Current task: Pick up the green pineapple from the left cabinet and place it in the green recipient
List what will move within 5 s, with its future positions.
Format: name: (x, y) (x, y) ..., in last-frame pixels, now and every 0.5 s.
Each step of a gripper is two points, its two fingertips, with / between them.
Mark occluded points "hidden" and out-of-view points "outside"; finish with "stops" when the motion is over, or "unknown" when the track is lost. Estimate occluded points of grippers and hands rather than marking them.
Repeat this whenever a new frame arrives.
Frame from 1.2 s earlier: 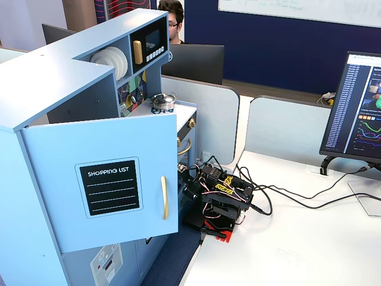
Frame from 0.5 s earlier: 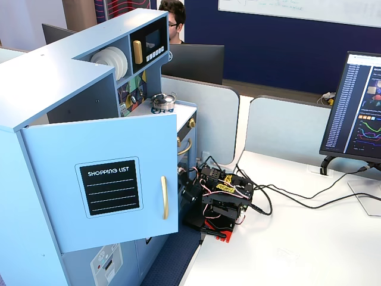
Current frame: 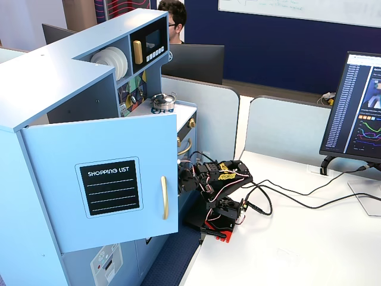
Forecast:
black robot gripper: (154, 191)/(156, 186) (141, 185)/(144, 174) (130, 185)/(135, 172) (124, 187)/(128, 174) (121, 190)/(124, 180) (119, 189)/(122, 180) (127, 176)/(129, 168) (136, 160)/(139, 152) (144, 133)/(148, 126) (131, 117)/(136, 110) (119, 122)/(124, 113)

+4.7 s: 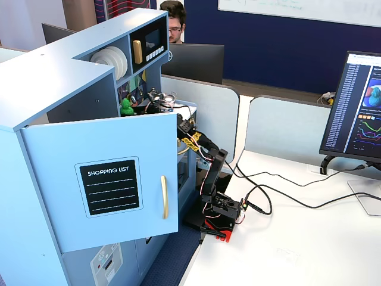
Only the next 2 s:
black robot gripper: (125, 116)/(129, 110) (115, 126)/(120, 116) (138, 131)/(143, 121) (153, 166)/(157, 159) (168, 201)/(170, 197)

